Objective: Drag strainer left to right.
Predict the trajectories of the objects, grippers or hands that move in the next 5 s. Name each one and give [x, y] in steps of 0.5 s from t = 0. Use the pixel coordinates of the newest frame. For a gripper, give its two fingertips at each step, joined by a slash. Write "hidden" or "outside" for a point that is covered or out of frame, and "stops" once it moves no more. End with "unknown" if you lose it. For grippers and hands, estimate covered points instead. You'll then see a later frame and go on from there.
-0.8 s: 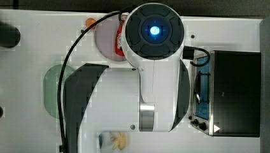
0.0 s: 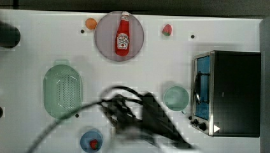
green oval strainer: [63, 91] [63, 91] [63, 91] [63, 91] [63, 91] [63, 91] [64, 90] [74, 89] [86, 88] [101, 89] [116, 90]
gripper: [142, 132]/[121, 103] [69, 111]/[54, 89] [42, 116]/[35, 95] [59, 104]/[56, 85] [70, 101]/[69, 83] [78, 97]/[78, 80] [77, 95]/[78, 78] [85, 102]/[86, 85] [98, 95]/[100, 77] [116, 91]/[117, 74] [129, 95]/[129, 79]

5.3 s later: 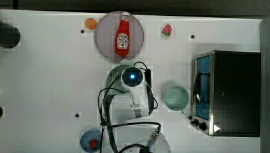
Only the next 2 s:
green oval strainer: [125, 91] [133, 91] [142, 92] stops
gripper: [136, 97]/[136, 81] [147, 96]/[147, 79] [154, 98]/[154, 82] [153, 97]/[150, 80] [154, 98]/[147, 79]

